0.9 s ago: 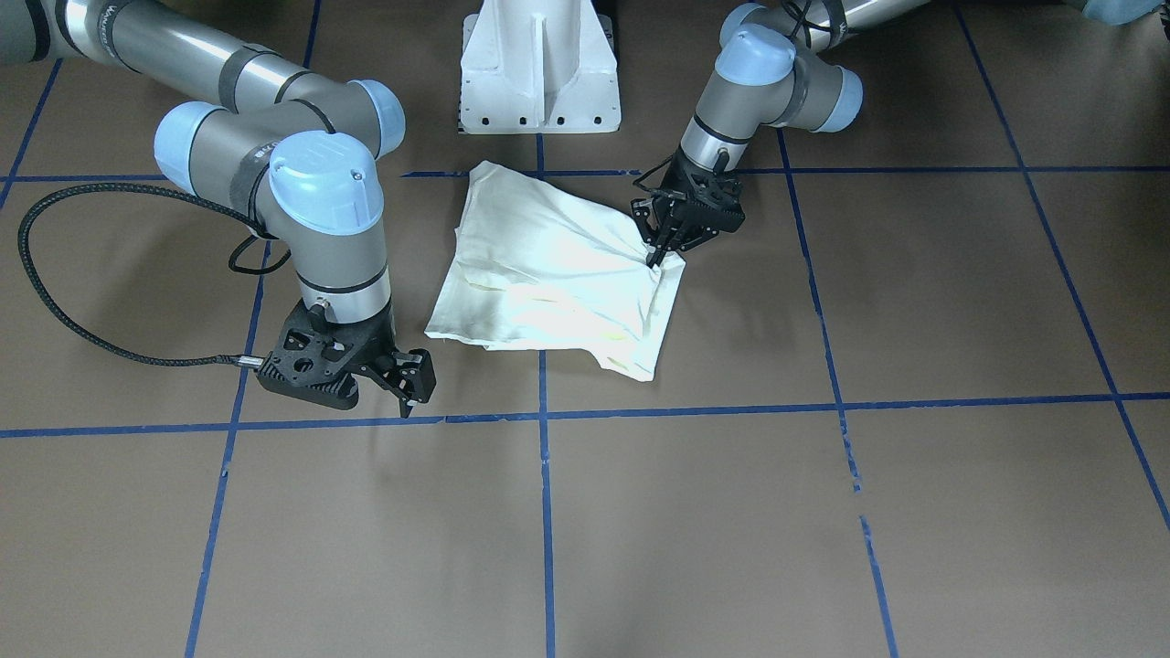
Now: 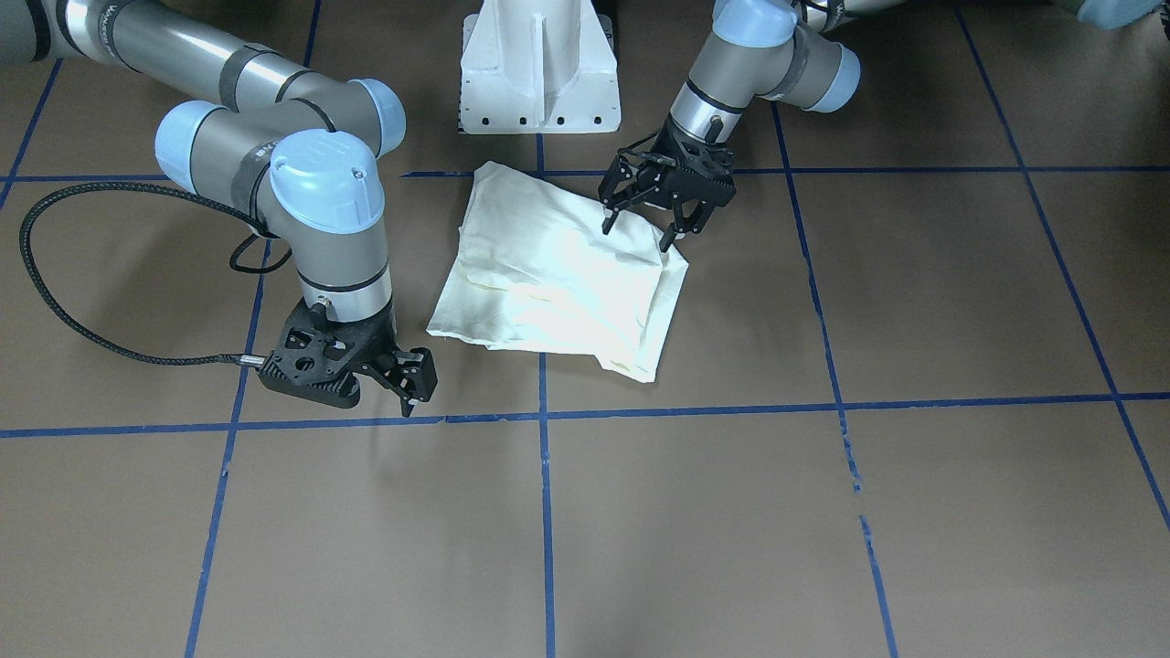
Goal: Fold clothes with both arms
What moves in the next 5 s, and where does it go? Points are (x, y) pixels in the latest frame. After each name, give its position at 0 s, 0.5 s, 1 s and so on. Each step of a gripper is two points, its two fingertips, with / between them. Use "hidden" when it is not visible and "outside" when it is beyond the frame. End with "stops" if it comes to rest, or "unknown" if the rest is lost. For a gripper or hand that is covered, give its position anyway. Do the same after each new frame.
robot's left gripper: (654, 252)/(609, 238) (636, 258)/(580, 243) (648, 266)/(594, 254) (659, 269)/(605, 258) (656, 263)/(601, 251) (697, 254)/(634, 240) (844, 226)/(765, 211) (1107, 225)/(1012, 207) outside outside outside
robot's right gripper: (407, 410)/(335, 391) (409, 408)/(336, 390) (410, 407)/(337, 389) (410, 406)/(338, 388) (410, 405)/(337, 387) (404, 393)/(329, 382) (247, 358)/(155, 360) (26, 292)/outside outside outside outside

